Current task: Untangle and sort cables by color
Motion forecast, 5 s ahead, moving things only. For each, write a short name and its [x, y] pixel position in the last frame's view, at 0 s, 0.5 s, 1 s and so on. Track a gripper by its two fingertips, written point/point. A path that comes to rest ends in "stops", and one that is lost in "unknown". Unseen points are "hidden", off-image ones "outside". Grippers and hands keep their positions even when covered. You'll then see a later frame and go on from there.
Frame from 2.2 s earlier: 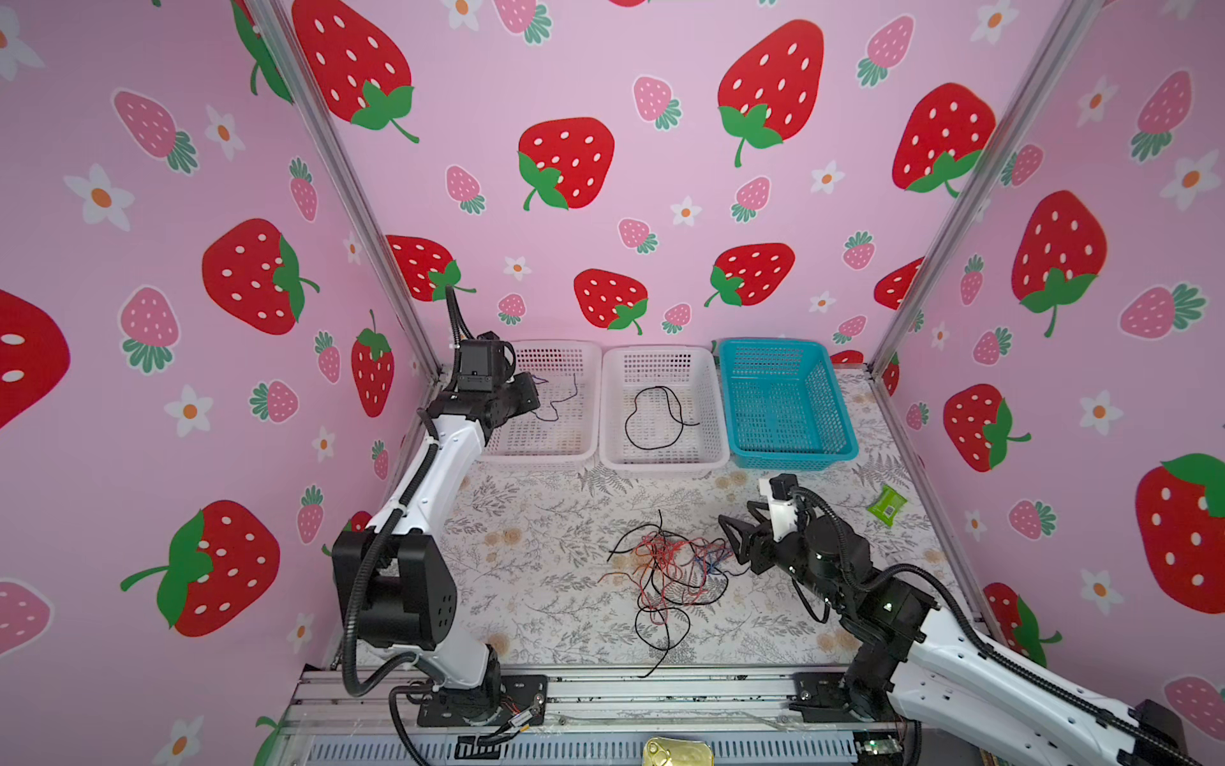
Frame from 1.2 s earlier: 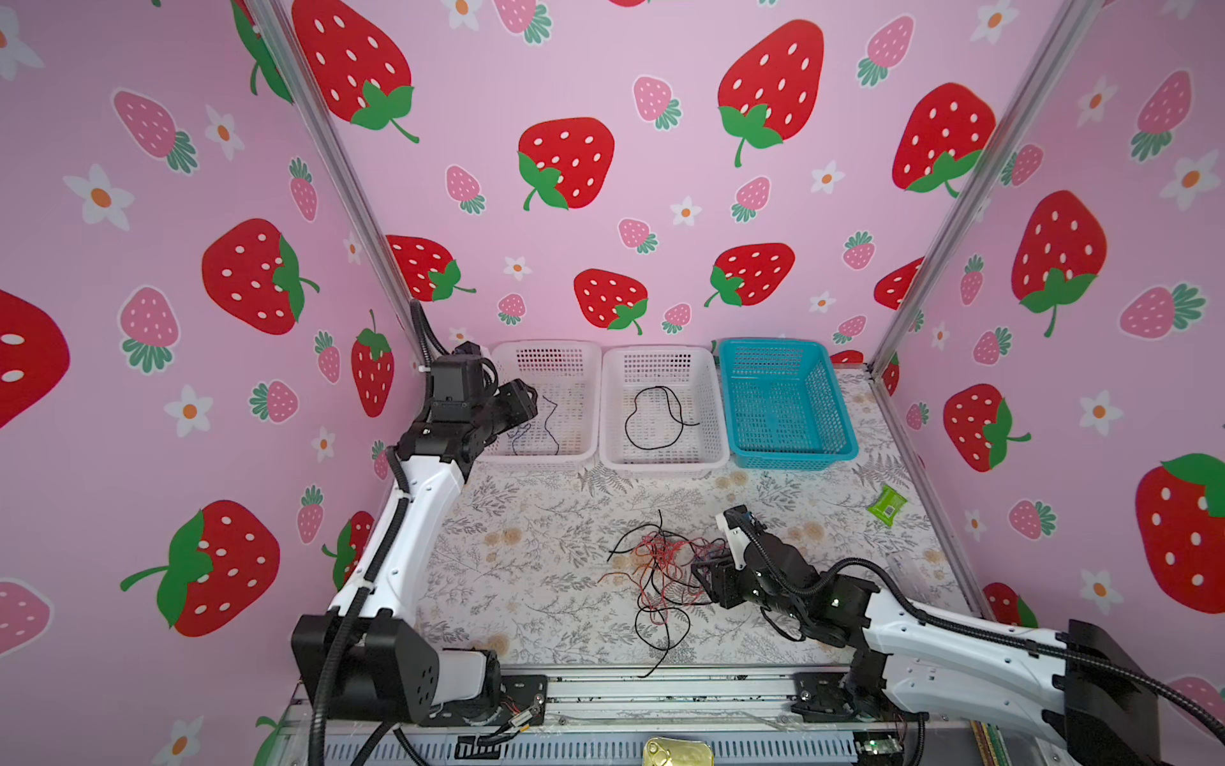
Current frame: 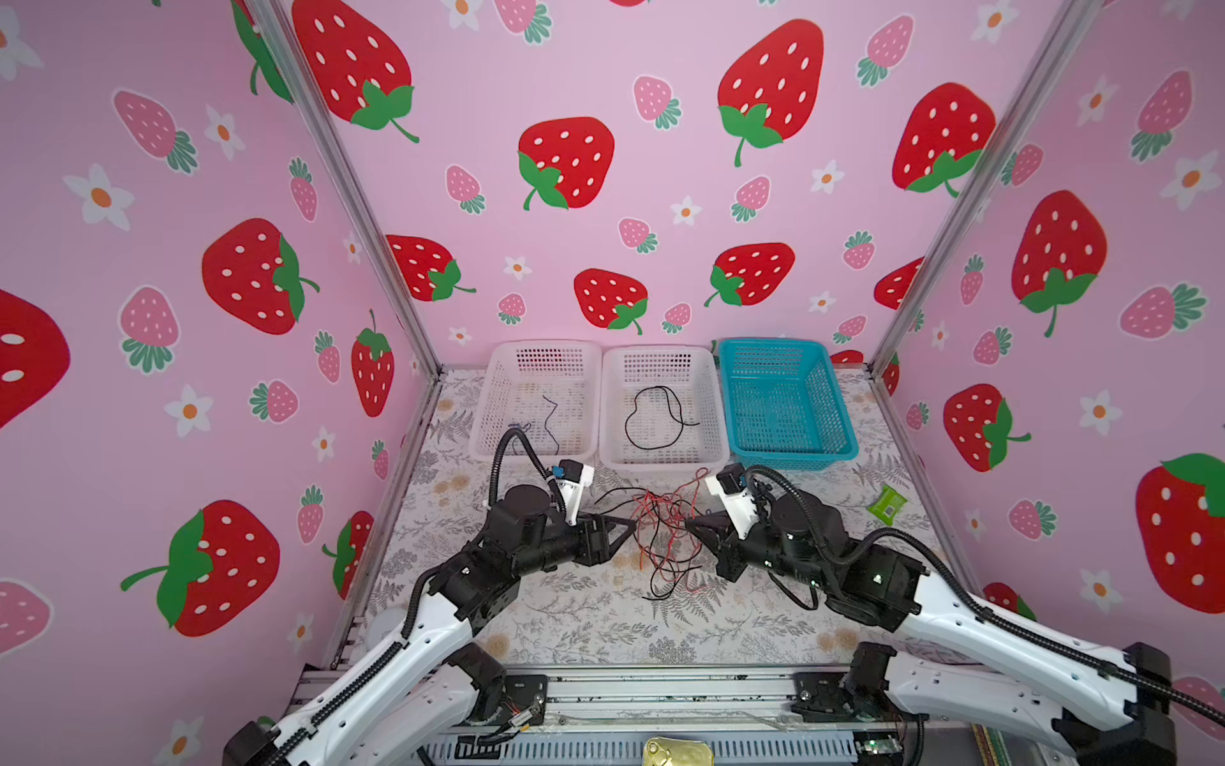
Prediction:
black cable: [651, 540] [658, 540] [661, 535] [661, 529] [658, 530] [647, 536] [642, 528] [638, 530] [636, 546] [634, 559] [636, 559]
black cable: [676, 534] [674, 527] [672, 519] [676, 514] [684, 510] [684, 515] [683, 516] [677, 525] [665, 546] [655, 563] [655, 563]
long red cable: [672, 523] [670, 519] [670, 520] [675, 522] [685, 519] [693, 524] [694, 527] [683, 539] [663, 561] [647, 578] [647, 578]
short red cable: [666, 532] [667, 531] [666, 535] [666, 540] [668, 538] [678, 541] [681, 543] [672, 552] [655, 569] [641, 582] [641, 582]
robot's left gripper: [616, 523]/[635, 526] [639, 535]/[656, 542] [644, 539]/[663, 546] [646, 538]/[653, 541] [635, 537]/[636, 537] [618, 538]/[619, 539] [591, 516]/[592, 517] [608, 497]/[609, 498] [629, 497]/[630, 498] [630, 488]/[631, 489] [634, 488]/[635, 489]
robot's right gripper: [686, 526]/[687, 524] [682, 530]/[683, 528] [682, 537]/[683, 535] [695, 537]/[696, 535] [749, 500]/[751, 499] [773, 513]/[774, 513] [769, 527]/[771, 528] [757, 527]/[768, 527] [712, 532]/[727, 518] [675, 586]/[685, 566] [652, 586]/[661, 571]

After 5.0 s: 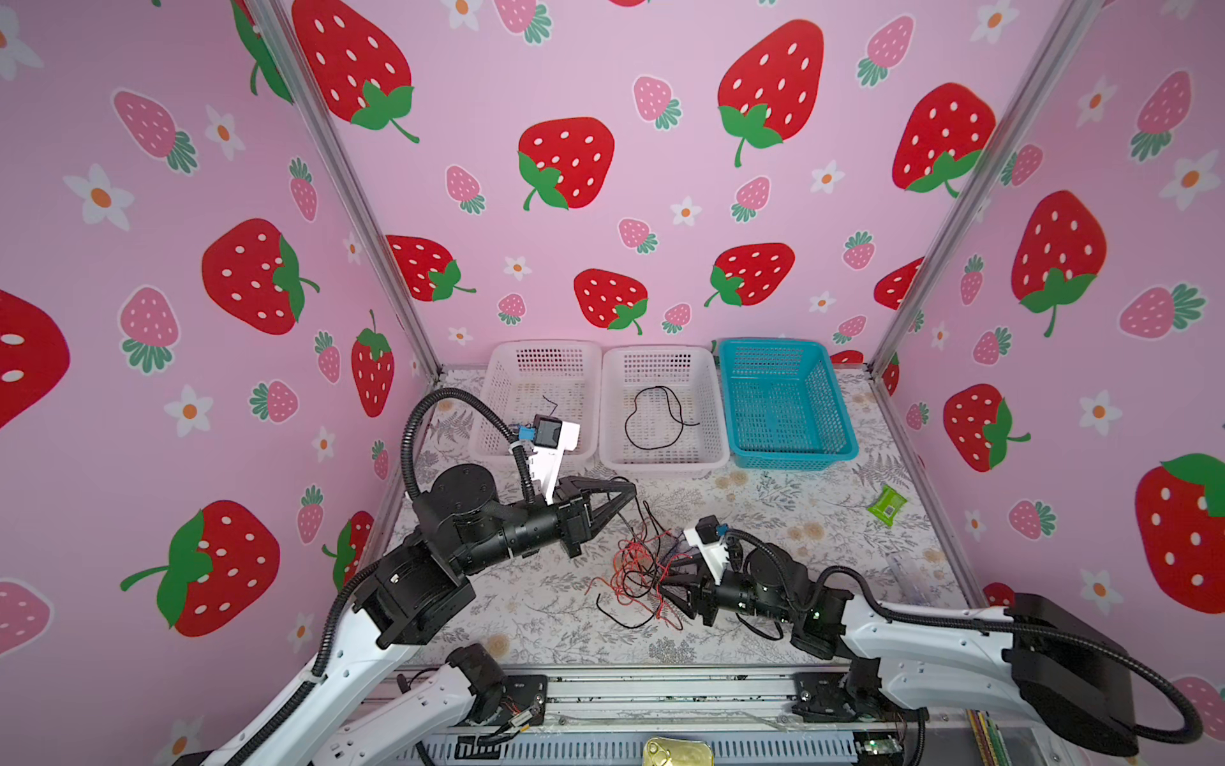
black cable: [636, 559] [602, 536] [569, 513] [602, 470] [650, 413] [669, 395] [664, 404] [664, 419] [665, 430] stops
black cable: [655, 563] [687, 531] [720, 500] [718, 502] [720, 503] [719, 507] [717, 512] stops
long red cable: [647, 578] [686, 563] [725, 548] [725, 548] [722, 548] [716, 551] [713, 555] [715, 551] [720, 541] stops
short red cable: [641, 582] [681, 565] [722, 548] [722, 548] [719, 548] [714, 550] [711, 552] [714, 547] [718, 538] stops
short blue cable: [678, 546] [715, 515] [752, 484] stops
robot's left gripper: [634, 488]/[635, 489] [598, 486]/[599, 487] [534, 465]/[535, 466] [579, 417]/[581, 418] [641, 351]/[643, 352] [667, 321]/[668, 321] [671, 340]/[672, 340] [666, 373]/[667, 373] [651, 393]/[663, 394] [641, 379]/[663, 380] [655, 477]/[672, 482]
robot's right gripper: [652, 586]/[661, 571] [681, 551]/[682, 550] [742, 553]/[743, 553] [739, 557]/[740, 557] [738, 551]/[739, 551] [737, 554]/[737, 554] [729, 566]/[730, 566] [733, 548]/[734, 548] [741, 543]/[742, 542] [750, 532]/[751, 531] [746, 527]/[747, 527]

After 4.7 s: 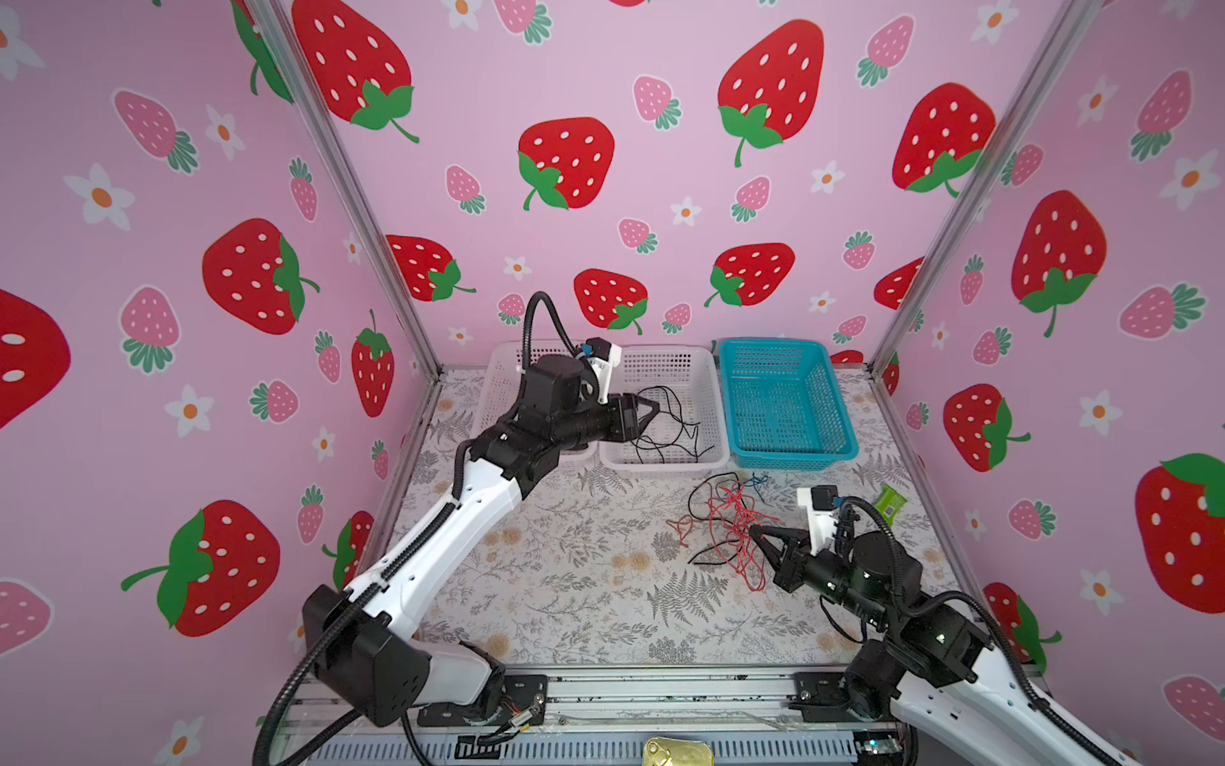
long red cable: [725, 530] [717, 542] [708, 553] [703, 558] [702, 555] [695, 547] [694, 540] [696, 534] [689, 539] [679, 547] [672, 552]
short red cable: [723, 530] [711, 535] [699, 539] [692, 543] [688, 545] [667, 560] [636, 585] [604, 613] [591, 627] [583, 637] [576, 645]
robot's left gripper: [640, 408]/[660, 409] [666, 495]/[681, 506] [667, 526]/[678, 548] [665, 530]/[671, 543] [666, 539]/[667, 541] [650, 552]/[651, 554] [619, 546]/[620, 548] [611, 528]/[613, 530] [634, 516]/[635, 517] [644, 508]/[645, 510] [652, 505]/[653, 506]
robot's right gripper: [750, 530]/[750, 530] [737, 532]/[738, 532] [722, 551]/[722, 550] [717, 560]/[717, 559] [718, 552]/[718, 551] [732, 541]/[733, 540] [751, 542]/[752, 542] [758, 549]/[760, 549] [749, 538]/[767, 537] [719, 539]/[730, 526] [692, 552]/[706, 538]

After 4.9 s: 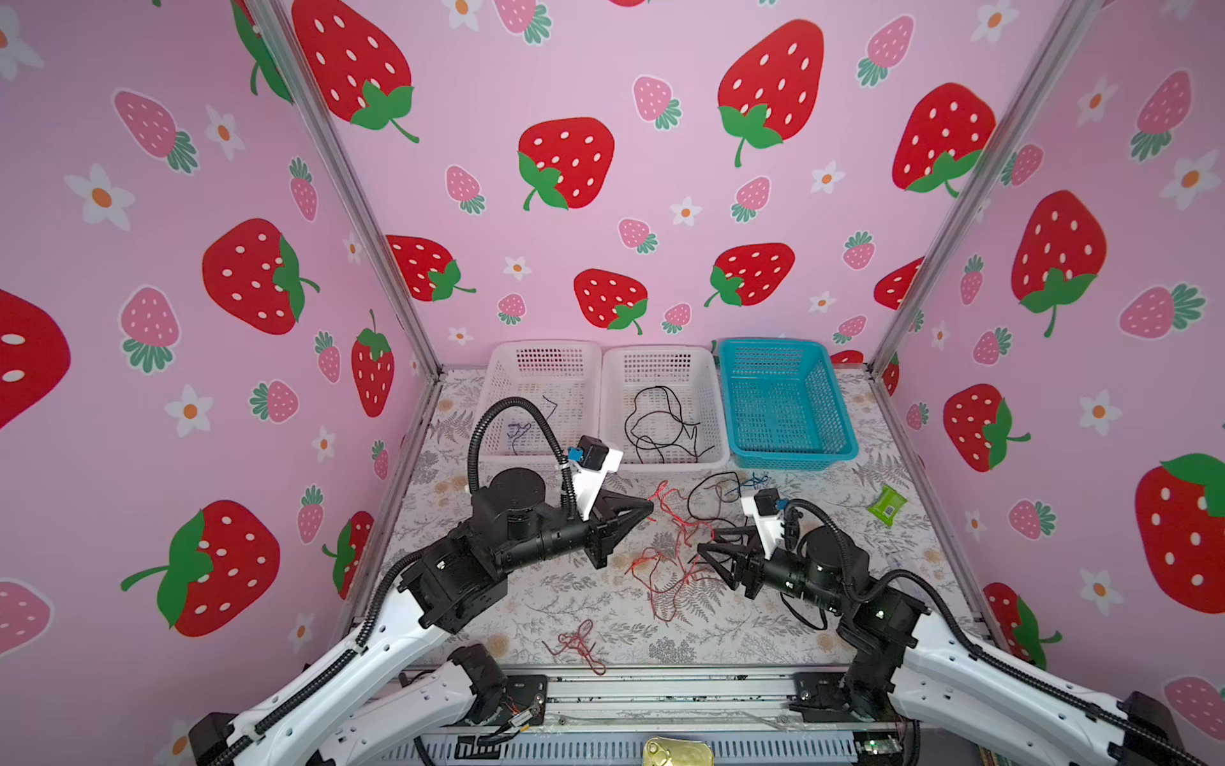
long red cable: [672, 553] [675, 545] [678, 537] [677, 538] [674, 543] [676, 545] [686, 558] [697, 571] [704, 587] [704, 562] [707, 557]
robot's left gripper: [651, 505]/[652, 507] [653, 510]/[654, 511] [653, 514]/[654, 516] [668, 505]/[670, 507] [646, 481]/[647, 482] [636, 464]/[638, 465] [640, 466]/[642, 468] [638, 477]/[639, 478] [648, 492]/[650, 493] [652, 497]/[653, 499] [649, 503]/[651, 505]
robot's right gripper: [697, 550]/[710, 536] [691, 539]/[702, 530] [697, 525]/[698, 523] [682, 544]/[683, 542] [686, 552]/[688, 551] [692, 565]/[704, 552] [698, 552]/[715, 537] [704, 539]/[732, 521] [714, 529]/[748, 518] [722, 489]/[760, 484] [708, 487]/[737, 475]

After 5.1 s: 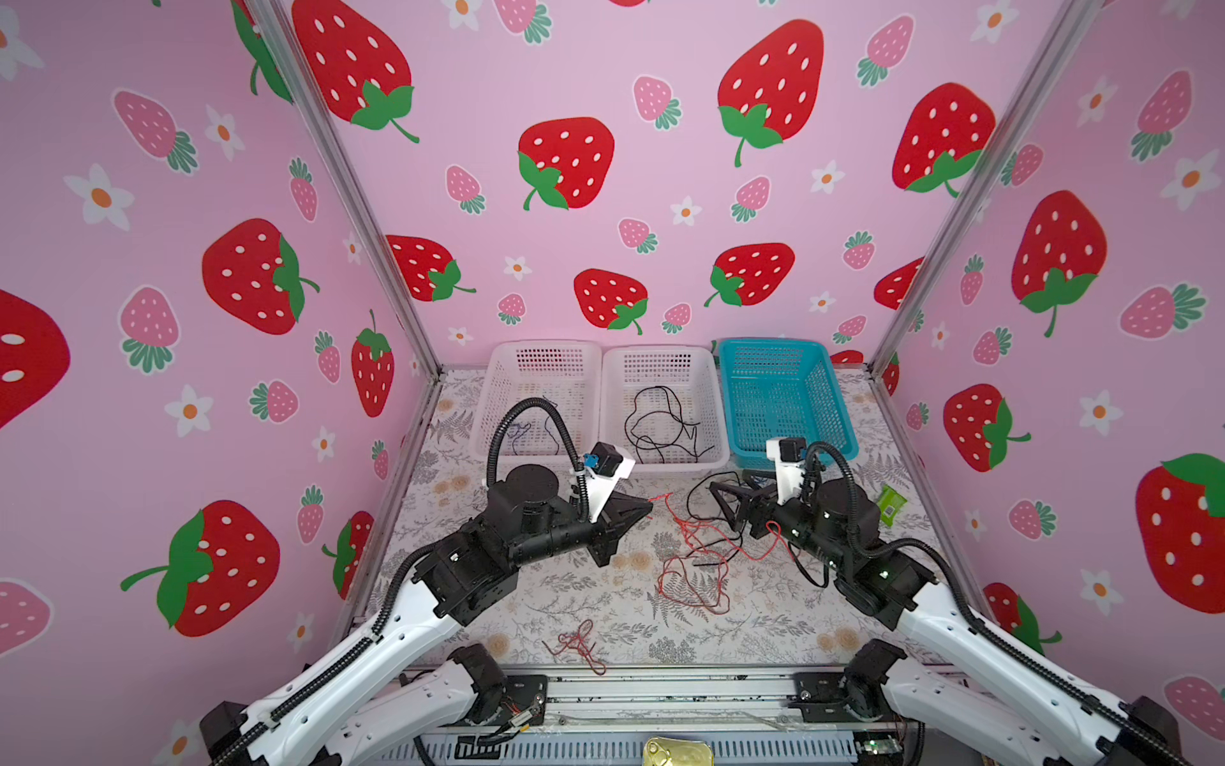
long red cable: [708, 557] [720, 557] [716, 565] [712, 559] [729, 557] [747, 546] [731, 552] [708, 546] [699, 542] [712, 542] [718, 547]
robot's left gripper: [650, 505]/[651, 507] [645, 528]/[647, 530] [644, 534]/[645, 536] [631, 523]/[632, 525] [614, 506]/[616, 508] [595, 499]/[597, 500] [599, 495]/[601, 496] [627, 486]/[629, 487] [637, 485]/[638, 486] [616, 477]/[640, 489] [664, 506]/[682, 545]
robot's right gripper: [712, 485]/[742, 473] [739, 456]/[775, 451] [739, 437]/[764, 437] [736, 437]/[754, 440] [767, 453]/[790, 440] [824, 469]/[864, 459] [784, 499]/[812, 473] [742, 512]/[769, 494] [723, 506]/[740, 482] [742, 485]/[768, 461] [732, 481]/[759, 459]

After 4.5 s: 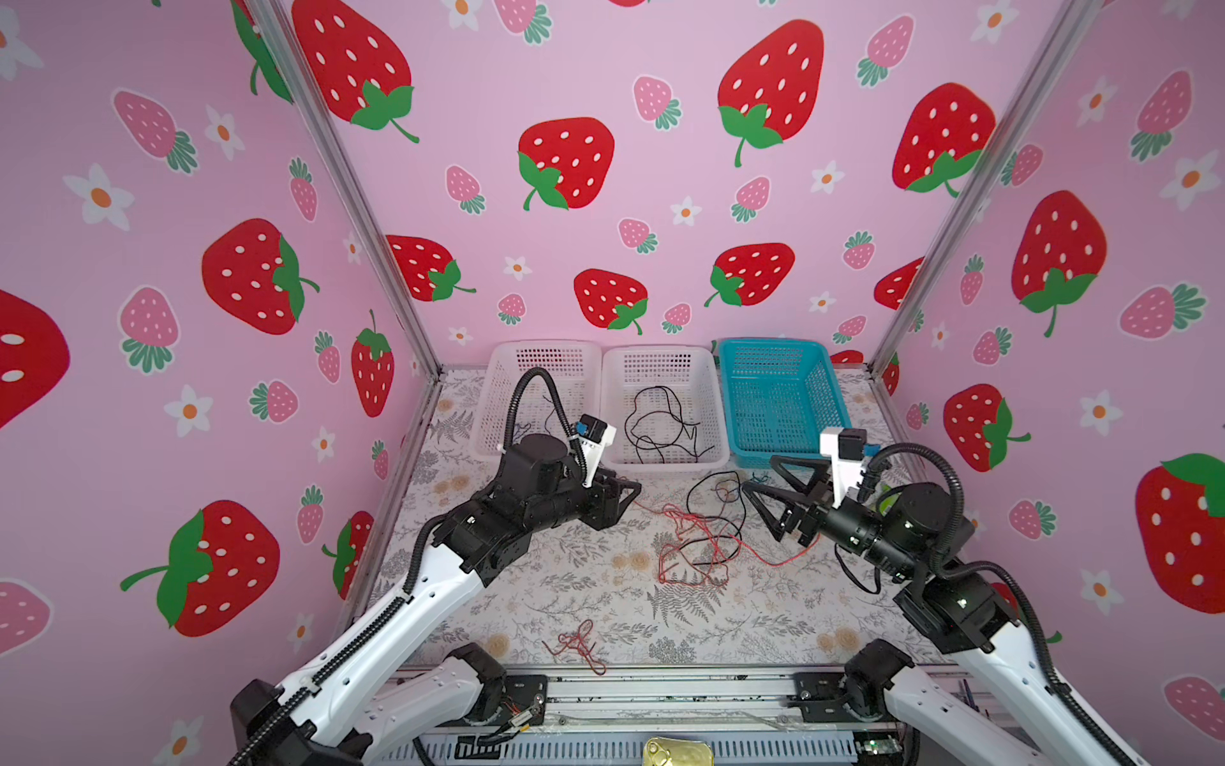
long red cable: [712, 542] [718, 547] [723, 553] [727, 559] stops
robot's left gripper: [616, 477]/[640, 489] [664, 506]/[682, 545] [703, 545]/[710, 589] [719, 554]/[725, 594] [727, 559]/[732, 592] [729, 555]/[735, 591] [738, 551]/[745, 590] [759, 542]/[767, 582] [751, 553]/[760, 585] [704, 595]/[716, 634] [639, 532]/[668, 577]
robot's right gripper: [742, 485]/[768, 461] [732, 481]/[759, 459] [725, 501]/[742, 474] [720, 511]/[732, 485] [719, 513]/[729, 489] [719, 517]/[728, 493] [723, 512]/[735, 490] [735, 502]/[745, 480] [736, 508]/[745, 492] [741, 485]/[766, 478] [779, 542]/[822, 555]

